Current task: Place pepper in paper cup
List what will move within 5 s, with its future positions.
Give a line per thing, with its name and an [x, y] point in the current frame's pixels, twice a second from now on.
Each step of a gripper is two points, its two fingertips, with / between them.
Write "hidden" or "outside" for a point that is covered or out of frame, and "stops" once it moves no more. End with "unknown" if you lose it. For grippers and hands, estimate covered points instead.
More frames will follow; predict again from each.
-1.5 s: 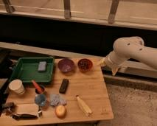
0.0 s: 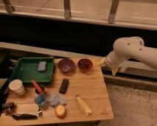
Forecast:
robot's right gripper: [100, 65]/[115, 74] [100, 65]/[115, 74] [95, 66]/[111, 72] [74, 69]/[91, 71] [56, 75]/[74, 74] [56, 74]/[73, 73] [40, 75]/[58, 69] [21, 79]/[37, 70] [18, 80]/[35, 71] [23, 81]/[39, 73] [26, 83]/[42, 76]

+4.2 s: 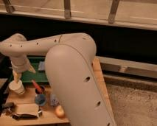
red pepper: [37, 87] [37, 87] [37, 87] [37, 87] [37, 85] [36, 82] [35, 78] [24, 73] [13, 68] [8, 73] [10, 78]
robot's right gripper: [19, 81]/[36, 71] [26, 82]/[42, 74] [26, 83]/[42, 77] [28, 85]/[41, 80] [34, 82]/[38, 81] [36, 79]/[37, 79] [33, 72]/[34, 71] [23, 65]/[24, 64] [10, 61]/[11, 61] [4, 66]/[6, 65] [4, 72]/[10, 69]

